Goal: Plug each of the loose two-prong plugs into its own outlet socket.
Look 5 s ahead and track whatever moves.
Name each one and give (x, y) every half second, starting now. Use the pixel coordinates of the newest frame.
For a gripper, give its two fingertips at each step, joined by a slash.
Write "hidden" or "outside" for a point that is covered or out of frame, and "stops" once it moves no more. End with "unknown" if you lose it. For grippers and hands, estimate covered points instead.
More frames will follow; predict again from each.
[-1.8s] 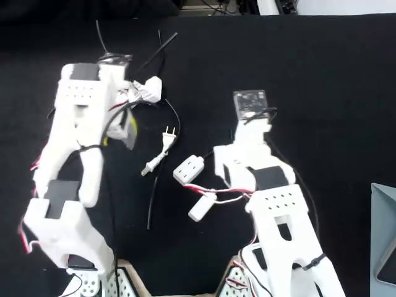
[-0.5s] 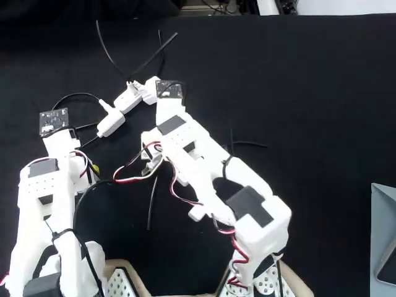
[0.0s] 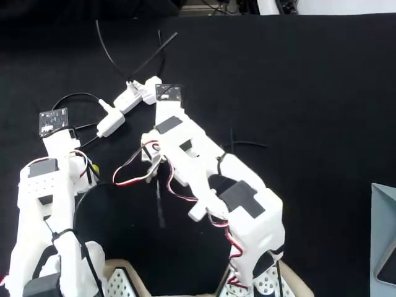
white two-prong plug with curved black cord: (153, 167) (181, 165) (248, 173) (255, 186) (254, 188) (254, 189) (253, 184) (253, 178) (258, 168) (269, 152) (280, 152)
left gripper: (98, 173)/(70, 176) (99, 174)/(71, 178) (99, 174)/(71, 178) (99, 174)/(71, 178) (99, 174)/(71, 178) (99, 174)/(71, 178) (99, 174)/(71, 178) (99, 174)/(71, 178) (115, 174)/(87, 174) (155, 176)/(128, 166) (183, 178)/(162, 162)
right gripper: (152, 165)/(161, 162) (177, 162)/(186, 160) (243, 171)/(252, 168) (250, 184)/(260, 181) (248, 187)/(260, 184) (248, 188)/(259, 184) (248, 182)/(258, 179) (248, 174)/(258, 173) (253, 166)/(263, 166) (265, 154)/(275, 156) (276, 155)/(286, 158)

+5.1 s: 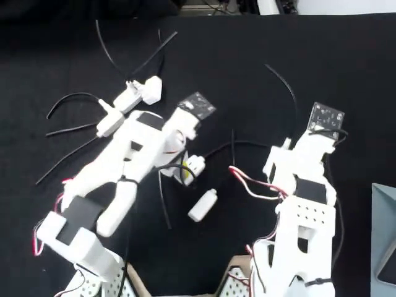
white two-prong plug with curved black cord: (283, 153) (283, 153) (282, 154) (282, 155) (282, 155) (278, 154) (256, 148) (206, 150) (163, 170) (153, 180) (159, 186)
white outlet socket with curved black cord: (190, 170) (193, 166) (195, 164) (189, 160) (165, 164) (138, 181) (142, 186) stops
white outlet socket with black cord: (203, 205) (203, 205) (203, 205) (209, 210) (215, 215) stops
left gripper: (188, 178)/(169, 161) (194, 171)/(176, 157) (199, 173)/(184, 159) (196, 170)/(182, 156) (172, 173)/(157, 160) (143, 183)/(123, 171) (128, 166)/(95, 159) (114, 144)/(70, 145) (132, 148)/(88, 146) (150, 153)/(107, 147) (155, 157)/(112, 149)
right gripper: (278, 156)/(288, 159) (278, 156)/(288, 159) (277, 157)/(288, 160) (277, 157)/(288, 160) (277, 157)/(288, 160) (273, 157)/(284, 159) (251, 152)/(262, 152) (202, 155)/(213, 152) (160, 175)/(170, 169) (150, 184)/(160, 178) (154, 188)/(163, 182)

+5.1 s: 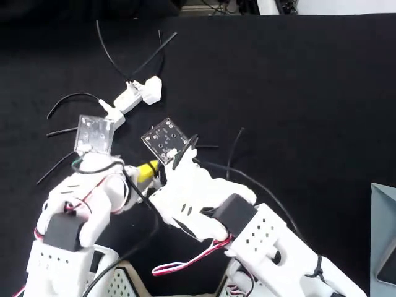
white two-prong plug with curved black cord: (161, 187) hidden hidden hidden hidden hidden hidden (145, 194) stops
white outlet socket with curved black cord: (142, 186) (142, 186) (142, 186) (142, 186) (146, 188) (149, 189) stops
left gripper: (158, 161)/(116, 151) (146, 160)/(104, 157) (97, 161)/(58, 169) (78, 164)/(41, 175) (79, 166)/(41, 176) (79, 166)/(41, 176) (79, 167)/(41, 176) (78, 166)/(41, 175) (68, 152)/(25, 167) (93, 143)/(47, 151) (155, 162)/(121, 150)
right gripper: (154, 189)/(164, 182) (154, 189)/(164, 182) (144, 186)/(152, 177) (138, 187)/(146, 178) (138, 193)/(146, 185) (139, 197)/(148, 188) (137, 198)/(148, 187) (137, 193)/(150, 181) (171, 176)/(186, 166) (210, 161)/(228, 155) (228, 155)/(246, 152)

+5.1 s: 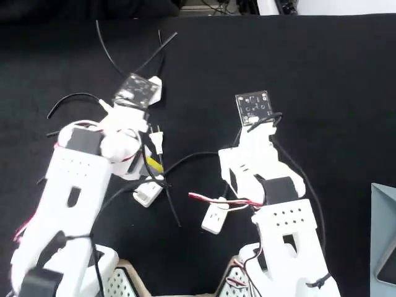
white two-prong plug with curved black cord: (145, 194) (145, 194) (140, 191) (114, 159) (105, 150) stops
white outlet socket with curved black cord: (150, 189) (150, 189) (144, 186) (117, 154) (108, 147) stops
left gripper: (162, 170)/(133, 157) (164, 184)/(140, 174) (153, 190)/(137, 179) (128, 155)/(111, 146) (125, 144)/(101, 136) (111, 119)/(80, 113) (104, 132)/(66, 130) (99, 153)/(59, 155) (94, 169)/(57, 175) (96, 173)/(60, 178) (97, 175)/(61, 179)
right gripper: (228, 155)/(246, 152) (228, 155)/(246, 152) (228, 155)/(246, 152) (228, 155)/(246, 152) (228, 155)/(246, 152) (226, 158)/(244, 155) (213, 167)/(231, 161) (190, 172)/(207, 165) (159, 172)/(175, 165) (151, 175)/(165, 169) (162, 186)/(177, 179)

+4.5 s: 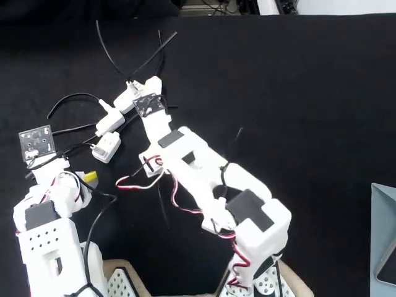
white two-prong plug with straight black cord: (155, 145) (155, 146) (154, 147) (154, 147) (157, 147) (174, 147) (201, 156) (210, 165) (220, 173) (222, 175) (223, 174)
right gripper: (151, 175)/(165, 169) (162, 186)/(177, 179) (163, 183)/(178, 176) (151, 164)/(165, 157) (150, 153)/(161, 148) (170, 148)/(180, 148) (197, 155)/(207, 158) (204, 163)/(216, 166) (212, 172)/(225, 174) (230, 181)/(228, 172) (231, 189)/(223, 173)

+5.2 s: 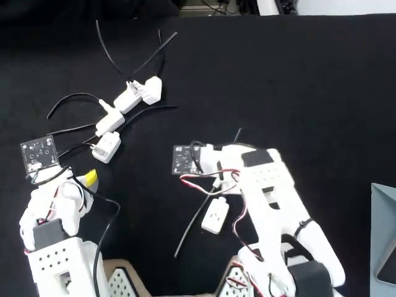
white two-prong plug with straight black cord: (223, 174) (222, 175) (215, 177) (203, 171) (203, 174) (203, 175) (203, 175) (204, 175) (206, 173) (207, 163) (212, 138)
right gripper: (227, 192)/(220, 174) (226, 191)/(218, 175) (220, 184)/(214, 171) (212, 176)/(210, 163) (210, 172)/(208, 158) (210, 176)/(206, 163) (207, 181)/(203, 168) (204, 184)/(201, 170) (205, 178)/(206, 168) (205, 168)/(209, 158) (209, 142)/(216, 134)

